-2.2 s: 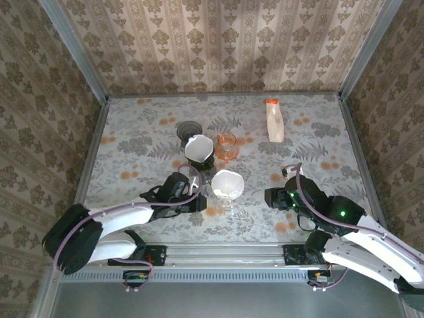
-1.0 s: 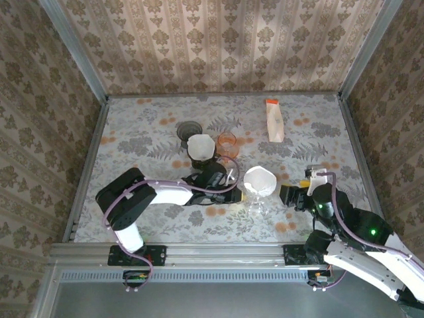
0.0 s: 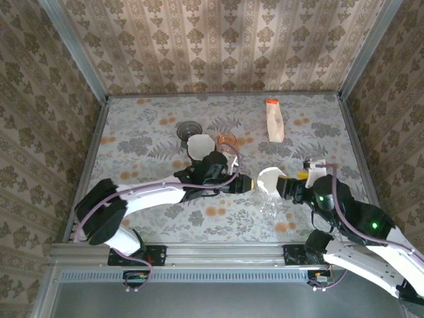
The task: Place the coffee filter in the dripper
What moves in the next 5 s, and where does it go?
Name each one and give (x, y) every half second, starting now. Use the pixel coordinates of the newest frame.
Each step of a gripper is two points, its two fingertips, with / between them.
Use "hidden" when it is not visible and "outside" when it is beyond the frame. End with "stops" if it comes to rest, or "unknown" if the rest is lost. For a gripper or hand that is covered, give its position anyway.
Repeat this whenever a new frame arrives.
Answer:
orange glass carafe: (227, 147) (227, 147) (227, 147) (227, 147) (227, 147) (227, 147) (227, 147) (228, 146) (231, 144) (230, 157) (227, 182)
robot's left gripper: (248, 185)/(253, 185) (206, 177)/(223, 185) (172, 183)/(191, 190) (161, 186)/(181, 192) stops
robot's right gripper: (279, 177)/(297, 174) (234, 156)/(252, 152) (233, 144)/(249, 142) (231, 151)/(248, 148) (227, 157)/(243, 154) (223, 159)/(240, 156) (227, 155)/(239, 153) (226, 155)/(237, 153) (231, 154)/(234, 154) (240, 135)/(243, 134) (242, 161)/(245, 159)

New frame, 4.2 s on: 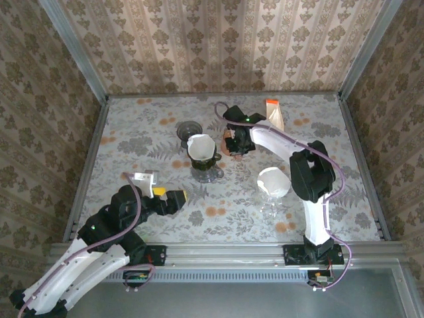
orange glass carafe: (232, 144) (229, 169) (226, 193) (223, 211) stops
robot's left gripper: (165, 189)/(184, 192) (164, 189)/(183, 192) (161, 188)/(181, 191) (160, 190)/(180, 192) (160, 191)/(179, 192) (159, 191)/(179, 192) (160, 190)/(180, 191) (159, 162)/(168, 154) (167, 136)/(175, 129) (177, 131)/(182, 128) (178, 132)/(179, 132)
robot's right gripper: (234, 152)/(237, 152) (248, 132)/(252, 132) (238, 185)/(241, 183) (231, 223)/(234, 221) (229, 221)/(231, 220) (224, 223)/(234, 217) (221, 214)/(236, 204) (223, 204)/(238, 194) (229, 202)/(243, 192) (235, 201)/(250, 192) (238, 200)/(253, 191)

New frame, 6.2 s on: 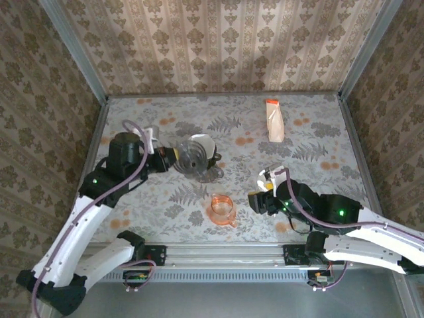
smoky grey dripper: (189, 159) (200, 172) (211, 185) (222, 199) stops
robot's left gripper: (175, 153)/(176, 153) (209, 191)/(210, 191) (211, 185)/(212, 185) (212, 188)/(212, 188) (210, 190)/(213, 190) (197, 176)/(216, 179) (176, 160)/(195, 160) (169, 164)/(187, 163) (164, 166)/(183, 164) stops
robot's right gripper: (250, 194)/(266, 186) (261, 190)/(278, 183) (263, 190)/(280, 184) (264, 191)/(281, 185) (264, 191)/(281, 185) (263, 191)/(281, 184) (260, 155)/(279, 153) (273, 128)/(284, 130) (269, 111)/(277, 113) (270, 117)/(277, 118) (271, 115)/(278, 117)

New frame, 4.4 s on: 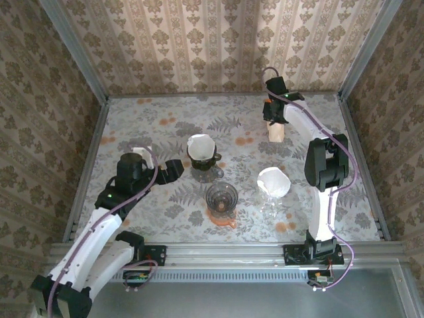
paper coffee filter: (276, 121) (276, 121) (276, 121) (276, 121) (276, 118) (276, 107) (234, 164) (232, 190) (229, 190) (227, 193) (224, 195)
robot's left gripper: (162, 166)/(181, 163) (163, 166)/(181, 163) (163, 166)/(181, 163) (163, 167)/(181, 163) (164, 167)/(182, 162) (163, 166)/(180, 161) (161, 167)/(179, 161) (161, 167)/(179, 163) (161, 167)/(178, 163) (162, 169)/(179, 164) (174, 177)/(186, 174)
robot's right gripper: (270, 116)/(277, 117) (272, 116)/(278, 117) (271, 119)/(276, 120) (273, 121)/(274, 121) (281, 113)/(281, 113) (277, 110)/(277, 110) (240, 164)/(240, 164) (230, 190)/(230, 189) (218, 196)/(218, 196) (217, 202)/(217, 202) (216, 201)/(217, 201)

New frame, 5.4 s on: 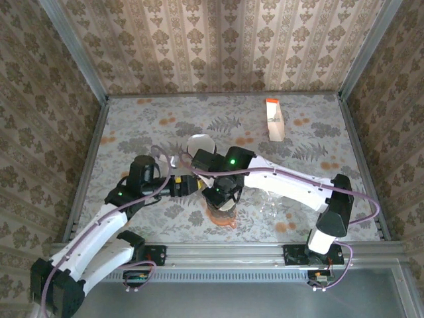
robot's left gripper: (191, 183)/(201, 183) (198, 186)/(207, 187) (200, 188)/(208, 188) (201, 189)/(207, 190) stops
robot's right gripper: (216, 201)/(217, 200) (215, 202)/(219, 199) (215, 203)/(219, 199) (214, 203)/(219, 200) (218, 194)/(229, 187) (212, 201)/(220, 195) (211, 202)/(216, 199) (212, 204)/(214, 202) (213, 205)/(214, 204) (212, 203)/(218, 199) (219, 188)/(235, 179)

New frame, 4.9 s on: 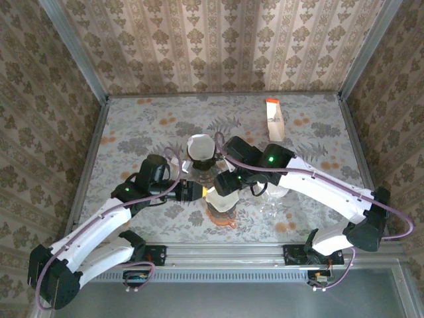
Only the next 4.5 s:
robot's right gripper: (220, 187)/(236, 179) (219, 194)/(237, 184) (221, 199)/(238, 190) (222, 203)/(239, 193) (223, 204)/(239, 194) (222, 201)/(239, 192) (225, 192)/(242, 183) (227, 192)/(243, 184) (227, 191)/(243, 183) (221, 198)/(238, 187)

